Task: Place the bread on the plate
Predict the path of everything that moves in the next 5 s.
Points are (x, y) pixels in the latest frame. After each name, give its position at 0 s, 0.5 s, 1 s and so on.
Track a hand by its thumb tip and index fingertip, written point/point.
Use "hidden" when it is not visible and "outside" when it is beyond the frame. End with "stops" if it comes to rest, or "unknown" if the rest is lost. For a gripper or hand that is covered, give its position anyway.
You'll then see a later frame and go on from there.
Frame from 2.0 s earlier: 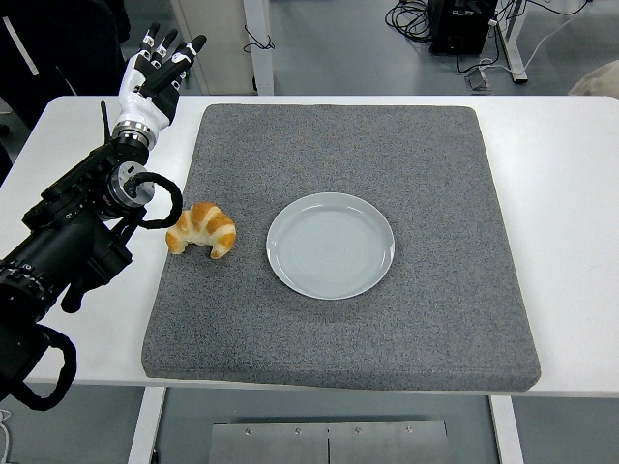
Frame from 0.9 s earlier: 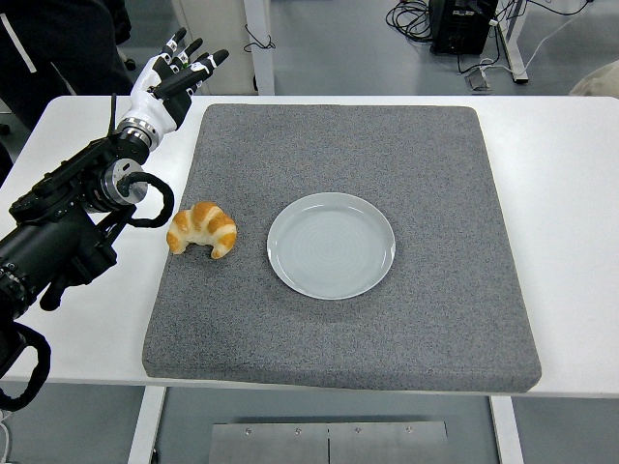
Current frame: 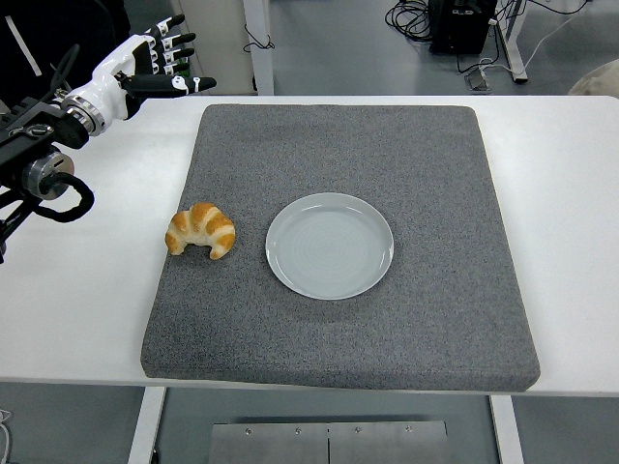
croissant: (201, 229) (201, 229) (201, 229) (201, 229) (201, 229) (202, 229) (203, 229) (203, 229) (205, 224) (206, 217) (199, 156)
black and white robot hand: (214, 82)/(183, 17) (201, 127)/(191, 39) (193, 189)/(209, 96) (184, 215)/(206, 127) (185, 239)/(213, 154) (194, 251)/(221, 168) (210, 249)/(229, 167) (211, 249)/(231, 171) (214, 242)/(235, 197) (215, 234)/(235, 195) (209, 173)/(230, 137)

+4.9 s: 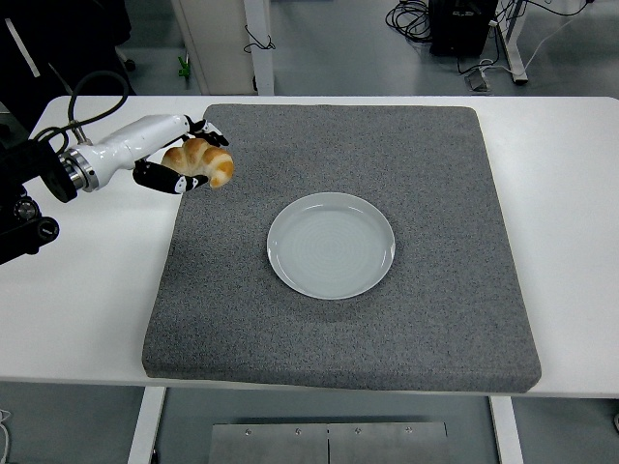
croissant: (197, 163) (209, 123) (220, 91) (260, 92) (299, 106) (329, 130) (337, 172) (336, 209) (332, 228) (330, 236) (328, 245)
black and white robot hand: (207, 180)/(227, 144) (218, 141)/(241, 104) (230, 110)/(254, 71) (269, 112)/(298, 71) (307, 126)/(339, 87) (336, 149)/(370, 111) (344, 190)/(378, 156) (343, 225)/(376, 193) (339, 243)/(370, 212) (338, 250)/(367, 220) (336, 261)/(371, 222)

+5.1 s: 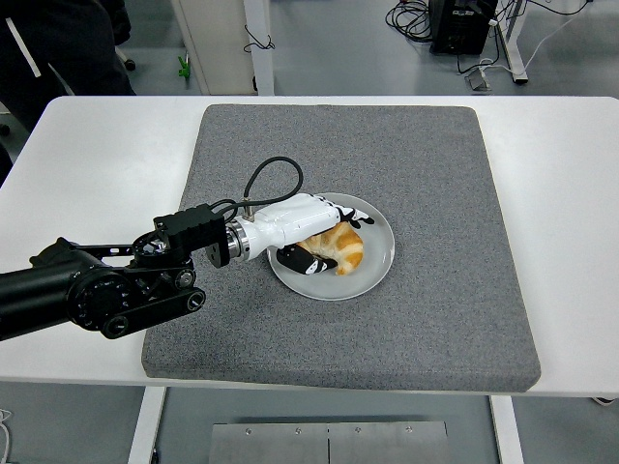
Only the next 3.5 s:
black and white robot hand: (336, 264)/(372, 222) (331, 267)/(375, 192) (334, 259)/(378, 180) (332, 212)/(357, 123) (321, 165)/(317, 70) (286, 126)/(250, 50) (243, 105)/(191, 55) (223, 96)/(168, 59)

